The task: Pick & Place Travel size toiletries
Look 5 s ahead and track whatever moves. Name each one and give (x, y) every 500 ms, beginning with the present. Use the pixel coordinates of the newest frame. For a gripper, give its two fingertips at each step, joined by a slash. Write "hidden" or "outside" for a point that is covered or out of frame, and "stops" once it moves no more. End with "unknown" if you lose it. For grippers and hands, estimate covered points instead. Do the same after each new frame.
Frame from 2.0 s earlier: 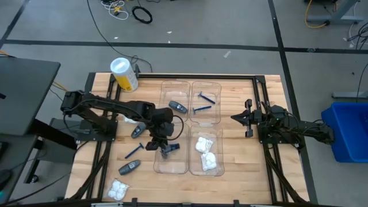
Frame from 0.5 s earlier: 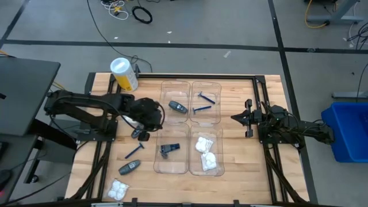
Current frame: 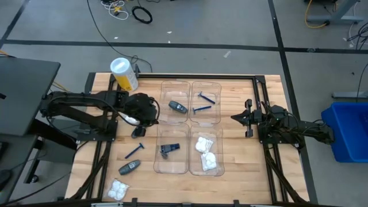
robot's left gripper: (158, 123)/(158, 123) (153, 119)/(153, 119) (147, 116)/(147, 116) (147, 116)/(147, 116) (143, 119)/(143, 119) (139, 123)/(140, 123) (139, 122)/(141, 124) (138, 119)/(143, 126) (137, 118)/(143, 126) (137, 120)/(144, 129) (138, 122)/(145, 132)

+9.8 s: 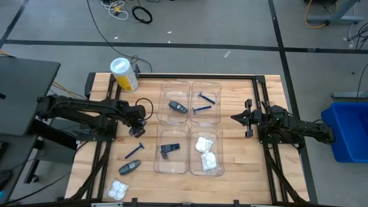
dark grey roll-on bottle: (137, 127) (140, 124) (143, 122) (143, 122) (144, 120) (147, 116) (152, 109) (157, 102) (160, 96) (163, 98) (163, 102)
robot's left gripper: (139, 123)/(143, 129) (143, 119)/(146, 125) (144, 118)/(147, 124) (144, 118)/(147, 124) (144, 118)/(147, 124) (148, 111)/(151, 118) (153, 108)/(156, 115) (158, 99)/(161, 106) (162, 93)/(165, 100) (167, 93)/(169, 100) (166, 98)/(168, 105)

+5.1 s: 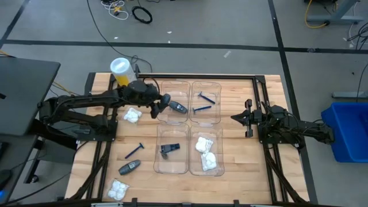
dark grey roll-on bottle: (163, 102) (165, 107) (167, 109) (172, 113) (174, 114) stops
robot's left gripper: (166, 98)/(168, 105) (168, 103)/(170, 109) (171, 106)/(173, 112) (170, 106)/(173, 114) (170, 106)/(173, 114) (164, 104)/(166, 112) (156, 104)/(158, 113) (152, 108)/(152, 117) (148, 111)/(145, 120) (143, 117)/(137, 125) (141, 121)/(134, 128)

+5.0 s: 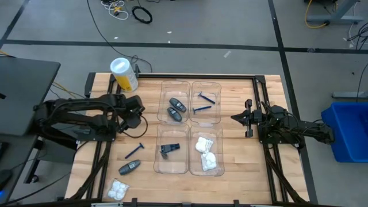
robot's left gripper: (141, 121)/(134, 128) (143, 121)/(136, 127) (142, 121)/(135, 127) (141, 121)/(135, 126) (140, 122)/(134, 126) (139, 123)/(135, 126) (138, 124)/(136, 126) (138, 125)/(136, 126) (137, 125)/(137, 125) (138, 125)/(138, 125) (141, 121)/(141, 121)

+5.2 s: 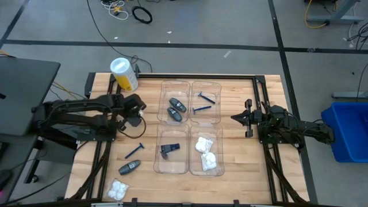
bag of white cotton balls: (135, 114) (137, 112) (140, 109) (142, 108) (146, 109) (150, 110) (154, 109) (159, 108) (163, 110) (169, 117) (175, 123)
robot's left gripper: (141, 120)/(141, 121) (142, 117)/(142, 117) (146, 111)/(146, 111) (148, 108)/(148, 108) (152, 102)/(152, 102) (155, 106)/(155, 106) (167, 107)/(167, 107) (168, 100)/(168, 100) (170, 104)/(170, 104) (179, 114)/(179, 114) (183, 119)/(183, 119)

